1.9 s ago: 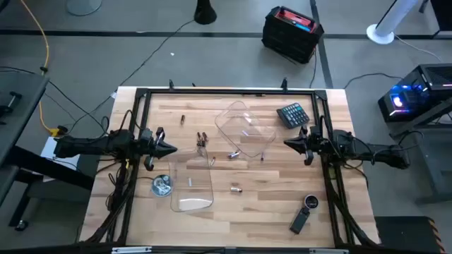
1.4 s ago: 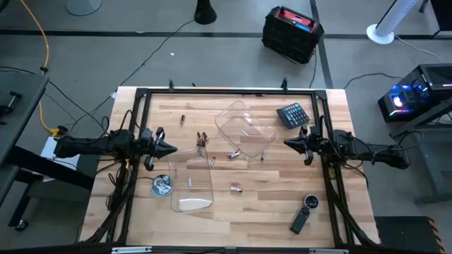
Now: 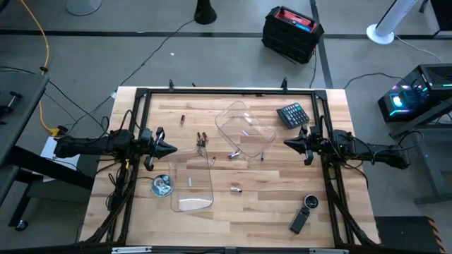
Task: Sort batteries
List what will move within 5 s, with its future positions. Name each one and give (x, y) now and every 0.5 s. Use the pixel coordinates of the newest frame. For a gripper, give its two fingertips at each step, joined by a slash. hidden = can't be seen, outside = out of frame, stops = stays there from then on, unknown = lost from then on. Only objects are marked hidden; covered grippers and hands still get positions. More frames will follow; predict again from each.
robot's left gripper: (177, 150)/(177, 150) (177, 150)/(177, 150) (177, 150)/(177, 150) (177, 150)/(177, 150) (176, 149)/(176, 149) (169, 131)/(169, 131) (172, 133)/(172, 133) (174, 134)/(174, 134) (172, 130)/(172, 130) (177, 123)/(177, 123) (200, 133)/(200, 133)
robot's right gripper: (284, 142)/(284, 142) (284, 142)/(284, 142) (284, 142)/(284, 142) (317, 110)/(317, 110) (266, 149)/(266, 149) (253, 196)/(253, 196) (238, 197)/(238, 192) (235, 192)/(236, 186) (237, 187)/(237, 186) (240, 138)/(242, 136) (253, 140)/(256, 136)

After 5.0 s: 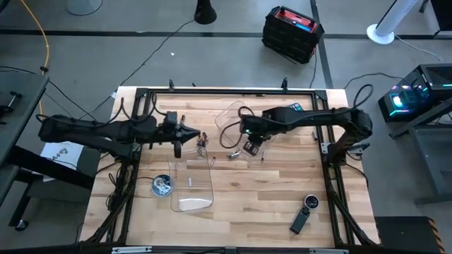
clear plastic tray: (245, 129) (245, 129) (242, 123) (242, 123) (242, 123) (242, 123) (242, 122) (244, 119) (245, 116) stops
thick silver battery: hidden (259, 139) hidden (259, 130) (259, 130) (259, 130) hidden hidden hidden hidden (261, 122)
slim gray battery: (263, 156) (263, 156) (263, 156) hidden hidden hidden hidden hidden hidden hidden (251, 123)
robot's right gripper: (253, 140)/(256, 136) (273, 159)/(273, 159) (261, 143)/(261, 143) (261, 157)/(265, 156) (262, 158)/(268, 157) (275, 148)/(275, 148) (243, 129)/(247, 128) (230, 156)/(232, 151) (235, 147)/(235, 147) (228, 152)/(228, 152) (234, 161)/(234, 155)

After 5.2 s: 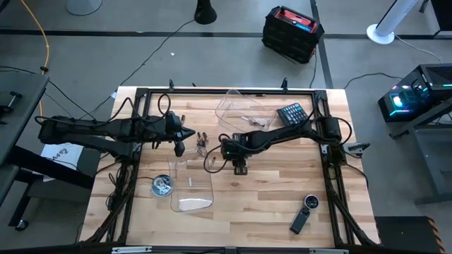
robot's left gripper: (195, 132)/(195, 132) (195, 132)/(195, 132) (195, 132)/(195, 132) (195, 132)/(195, 132) (196, 132)/(196, 132) (196, 133)/(196, 133) (187, 119)/(187, 119) (185, 116)/(185, 116) (183, 121)/(185, 122) (176, 117)/(182, 118) (178, 121)/(184, 123)
robot's right gripper: (233, 161)/(233, 154) (235, 163)/(234, 156) (227, 149)/(227, 148) (228, 120)/(232, 114) (222, 150)/(222, 142) (227, 150)/(226, 144) (222, 142)/(222, 142) (244, 111)/(244, 110) (248, 116)/(253, 110) (253, 120)/(258, 113) (270, 118)/(277, 113)

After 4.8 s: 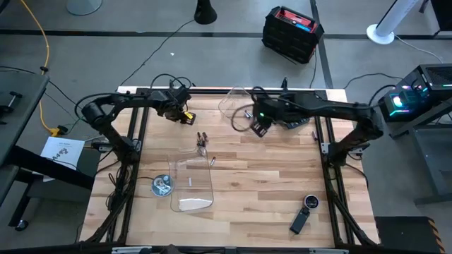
dark brown battery: hidden hidden hidden hidden (191, 177) (192, 174) (193, 171) (193, 167) (194, 161) stops
robot's left gripper: (179, 120)/(185, 122) (180, 121)/(181, 122) (185, 143)/(186, 144) (188, 162)/(188, 171) (197, 128)/(202, 132) (199, 133)/(204, 136) (194, 130)/(200, 134) (185, 129)/(191, 134) (193, 133)/(198, 135) (195, 134)/(195, 134) (194, 142)/(194, 142)
robot's right gripper: (261, 118)/(267, 112) (282, 121)/(289, 117) (281, 123)/(288, 119) (281, 121)/(289, 117) (279, 124)/(286, 120) stops

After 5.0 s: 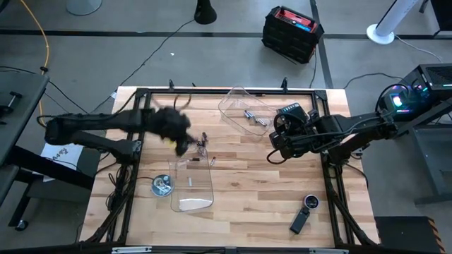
clear plastic tray: (191, 180) (191, 180) (191, 180) (191, 180) (191, 180) (190, 183) (186, 185) (182, 186) stops
dark brown battery: hidden (194, 181) (194, 180) (194, 179) (194, 179) (194, 180) (193, 174) (191, 167) stops
robot's left gripper: (194, 142)/(194, 142) (196, 156)/(195, 163) (201, 131)/(207, 134) (205, 135)/(211, 137) (202, 132)/(207, 136) (198, 144)/(199, 150) (200, 137)/(202, 144) (203, 132)/(204, 139) (198, 138)/(199, 144) (197, 138)/(197, 139) (200, 136)/(200, 137)

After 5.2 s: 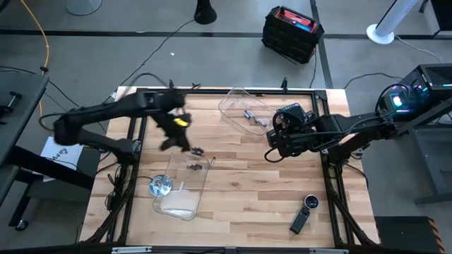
clear plastic tray: (182, 186) (182, 186) (182, 186) (182, 186) (182, 186) (182, 186) (197, 182) (213, 178) (231, 173) (252, 167) (257, 166)
dark brown battery: hidden hidden hidden (197, 195) (197, 195) (197, 195) (211, 194) (226, 191) (242, 188) (259, 184) (263, 183)
slim silver battery: (213, 162) (213, 162) (213, 162) (213, 162) hidden hidden hidden hidden hidden (223, 126) (223, 124)
robot's left gripper: (189, 149)/(189, 150) (167, 170)/(166, 170) (175, 175)/(174, 177) (179, 170)/(178, 175) (172, 151)/(172, 151) (170, 146)/(170, 146) (171, 143)/(171, 143) (171, 141)/(171, 141) (171, 141)/(171, 141) (180, 135)/(180, 135) (192, 140)/(191, 147)
robot's right gripper: (274, 123)/(282, 120) (274, 123)/(282, 119) (274, 123)/(282, 119) (251, 136)/(257, 131) (209, 160)/(209, 159) (201, 170)/(201, 170) (220, 164)/(220, 164) (239, 164)/(239, 164) (261, 157)/(261, 157) (281, 148)/(281, 148) (266, 136)/(266, 136)

